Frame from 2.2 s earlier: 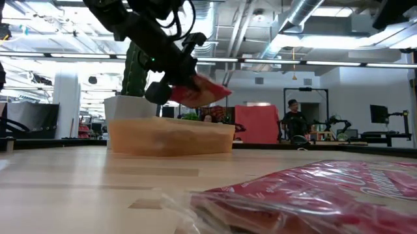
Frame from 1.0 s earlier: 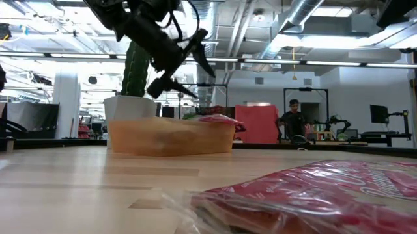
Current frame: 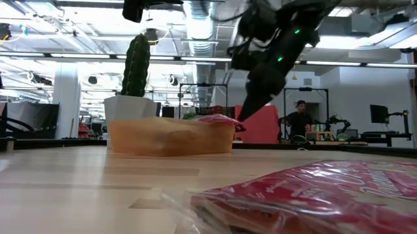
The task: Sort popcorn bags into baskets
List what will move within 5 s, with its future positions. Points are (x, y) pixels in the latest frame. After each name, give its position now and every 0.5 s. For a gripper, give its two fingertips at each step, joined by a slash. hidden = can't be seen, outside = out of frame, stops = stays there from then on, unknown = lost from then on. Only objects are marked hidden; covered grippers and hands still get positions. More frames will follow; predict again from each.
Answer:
red popcorn bag: (319, 201) (319, 201) (319, 201) (307, 202) (275, 202) (244, 202) (261, 200) (264, 198) (251, 195) (184, 179) (197, 180)
robot's left gripper: outside outside (174, 0)/outside (201, 60)/(227, 1) (196, 121)/(236, 42) (152, 166)/(199, 107) (156, 165)/(202, 109) (154, 168)/(200, 113) (155, 165)/(202, 107) (158, 163)/(205, 106) (159, 164)/(184, 140)
robot's right gripper: (240, 118)/(240, 118) (222, 128)/(222, 128) (243, 111)/(243, 111) (346, 34)/(346, 34) outside outside (266, 162)/(266, 162) (314, 47)/(312, 50) (381, 192)/(376, 193) (235, 168)/(235, 169) (253, 100)/(252, 103)

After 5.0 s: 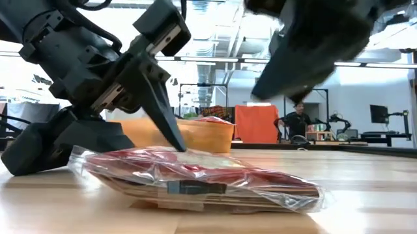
red popcorn bag: (197, 180) (253, 125) (233, 23) (173, 81) (168, 99) (172, 125) (173, 131) stops
robot's left gripper: (159, 164)/(184, 140) (199, 119)/(200, 118) (206, 23)/(206, 23) (165, 65)/(166, 65) (159, 79)/(161, 77) (150, 88)/(165, 76) outside outside (113, 28)/(109, 5) (105, 50)/(98, 28) (102, 54)/(95, 30)
robot's right gripper: (253, 100)/(252, 103) (313, 6)/(311, 10) outside outside outside/(368, 2) (371, 1)/(368, 5) outside outside (349, 24)/(349, 25) (348, 67)/(347, 70) (337, 75)/(337, 78)

